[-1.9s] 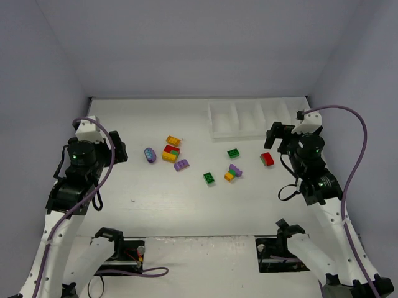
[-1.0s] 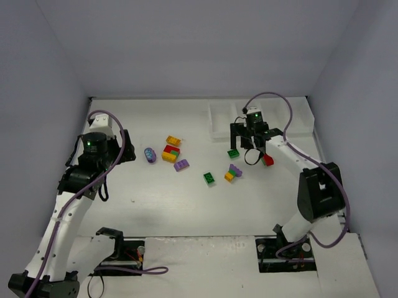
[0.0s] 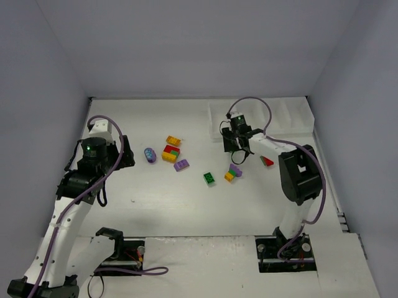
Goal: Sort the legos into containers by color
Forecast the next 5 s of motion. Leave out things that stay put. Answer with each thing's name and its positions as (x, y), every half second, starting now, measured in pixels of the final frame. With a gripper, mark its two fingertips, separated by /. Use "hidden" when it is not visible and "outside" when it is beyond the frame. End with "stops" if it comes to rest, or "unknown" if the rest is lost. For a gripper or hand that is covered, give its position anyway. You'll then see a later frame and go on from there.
green lego brick: (232, 150) hidden (218, 123) hidden (218, 122) stops
green lego brick: (209, 178) (209, 178) (209, 178) (209, 178) (209, 178) hidden hidden hidden (223, 127) stops
robot's left gripper: (111, 157)/(132, 153) (112, 159)/(133, 155) (110, 164)/(131, 159) (111, 163)/(132, 159) (116, 161)/(136, 157) (117, 161)/(138, 157) stops
robot's right gripper: (226, 148)/(234, 147) (216, 106)/(224, 105) (209, 114)/(226, 111) (202, 128)/(221, 123) (204, 170)/(221, 163) (200, 178)/(212, 173) (205, 172)/(210, 170) (221, 115)/(227, 115) (212, 116)/(227, 114) (185, 138)/(202, 129) (174, 171)/(190, 162)

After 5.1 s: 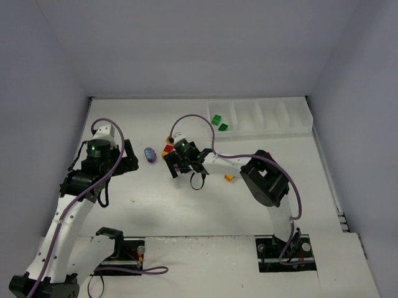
purple rectangular lego brick: (182, 165) (181, 166) hidden hidden hidden (243, 118) stops
purple oval lego with blue print: (150, 155) (150, 155) (150, 155) (150, 155) (150, 155) (150, 155) (150, 155) (150, 155) (155, 147) (169, 132) (179, 124)
robot's left gripper: (117, 165)/(137, 160) (115, 166)/(136, 161) (115, 166)/(136, 161) (116, 168)/(136, 163) (116, 170)/(136, 164) (119, 169)/(139, 164) (135, 154)/(151, 147) (144, 157)/(155, 152) (150, 154)/(155, 151) (169, 127)/(172, 123) (178, 126)/(181, 121)
robot's right gripper: (173, 172)/(189, 163) (177, 167)/(186, 163) (189, 168)/(199, 163) (224, 131)/(235, 130) (246, 108)/(256, 110) (237, 108)/(254, 109) (220, 121)/(239, 121) (225, 143)/(244, 143) (218, 145)/(236, 144) (189, 137)/(205, 129) (174, 134)/(189, 125)

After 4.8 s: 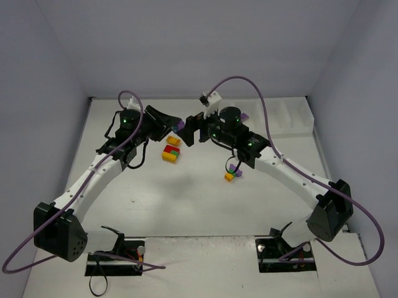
purple oval lego with blue print: (178, 126) (180, 122) hidden hidden hidden (246, 124) hidden hidden hidden hidden hidden
orange-yellow lego brick: (173, 141) (173, 141) (173, 141) (173, 141) (173, 141) (173, 141) (173, 141) (172, 140) (183, 140) (197, 140) (199, 138)
robot's left gripper: (176, 126)/(179, 121) (179, 124)/(182, 119) (169, 135)/(179, 122) (141, 150)/(158, 140) (139, 155)/(158, 149) (157, 129)/(175, 132) (168, 138)/(183, 142) (173, 140)/(182, 142) (181, 121)/(189, 128) (196, 133)/(202, 144) (198, 131)/(204, 141)
robot's right gripper: (177, 132)/(193, 122) (178, 131)/(184, 127) (192, 120)/(197, 118) (248, 120)/(253, 120) (241, 119)/(256, 120) (242, 113)/(259, 115) (234, 132)/(251, 133) (234, 134)/(251, 136) (218, 120)/(232, 120) (200, 126)/(212, 124) (193, 133)/(203, 131)

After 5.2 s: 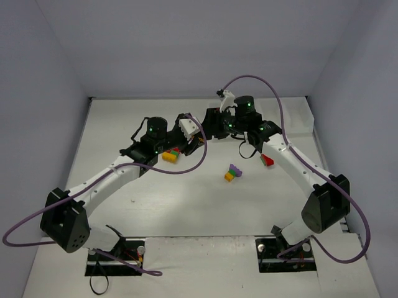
orange-yellow lego brick: (199, 138) hidden hidden (274, 113) (266, 121) (266, 121) hidden hidden hidden hidden hidden
long red lego brick: (172, 149) (172, 149) (172, 149) (172, 149) (172, 149) hidden hidden hidden hidden (191, 145) (194, 143)
small green lego brick: (175, 153) (175, 153) hidden hidden (175, 153) hidden hidden hidden hidden (190, 150) (193, 149)
yellow rounded lego with red brick: (169, 156) (169, 156) (169, 156) (169, 156) (169, 156) (169, 156) (167, 154) (171, 152) (177, 150) (183, 148) (186, 147)
robot's left gripper: (198, 131)/(204, 141) (198, 131)/(205, 141) (180, 135)/(197, 144) (162, 162)/(181, 166) (161, 165)/(179, 167) (161, 154)/(179, 157) (161, 152)/(177, 155) (168, 151)/(179, 155) (179, 138)/(188, 148) (182, 141)/(190, 152) (182, 142)/(190, 153)
robot's right gripper: (194, 134)/(202, 133) (194, 138)/(197, 137) (244, 121)/(247, 122) (275, 108)/(278, 109) (267, 107)/(279, 112) (252, 101)/(266, 104) (241, 125)/(255, 127) (236, 131)/(250, 132) (209, 132)/(220, 132) (187, 141)/(198, 140) (186, 144)/(192, 143)

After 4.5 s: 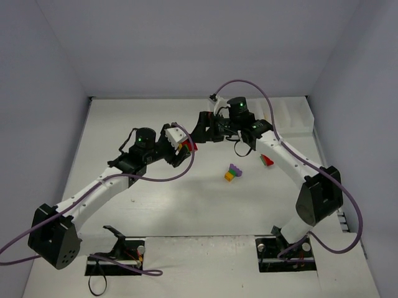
long red lego brick: (191, 145) (194, 143) (197, 142) (204, 139) (226, 125) (289, 110) hidden hidden hidden (300, 120) (300, 120)
small green lego brick: (190, 150) (193, 149) (196, 148) (199, 147) (191, 155) (191, 150) (190, 152) (190, 154) (188, 153) (186, 147) (186, 148)
yellow rounded lego with red brick: (183, 148) (186, 147) (189, 146) (192, 144) (186, 152) (182, 147) (182, 148) (181, 150) (180, 149) (178, 146) (178, 146)
robot's left gripper: (182, 141)/(190, 153) (182, 142)/(190, 153) (188, 143)/(196, 152) (193, 142)/(201, 151) (184, 152)/(192, 160) (182, 145)/(191, 153) (182, 149)/(191, 157) (182, 148)/(191, 156) (180, 146)/(188, 156) (176, 141)/(186, 151) (176, 141)/(186, 151)
robot's right gripper: (187, 141)/(197, 140) (187, 143)/(191, 143) (194, 141)/(198, 141) (201, 139)/(205, 139) (222, 123)/(226, 123) (288, 103)/(292, 105) (300, 104)/(304, 106) (290, 104)/(303, 110) (223, 95)/(236, 97) (184, 138)/(195, 137) (180, 146)/(190, 145)

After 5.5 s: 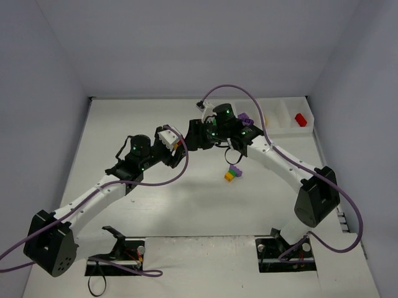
small green lego brick: hidden hidden hidden hidden hidden hidden hidden (197, 140) hidden (218, 124) hidden
robot's left gripper: (177, 141)/(187, 151) (177, 141)/(186, 151) (177, 143)/(187, 152) (178, 143)/(187, 153) (177, 142)/(189, 156) (179, 145)/(187, 154) (180, 145)/(188, 154) (179, 149)/(187, 158) (176, 147)/(185, 156) (173, 151)/(181, 160) (175, 152)/(184, 161)
robot's right gripper: (179, 149)/(186, 147) (181, 150)/(184, 149) (183, 150)/(186, 149) (183, 150)/(186, 150) (183, 149)/(186, 148) (182, 150)/(186, 149) (185, 150)/(189, 149) (202, 135)/(205, 135) (213, 114)/(218, 114) (211, 123)/(226, 122) (199, 111)/(210, 109)

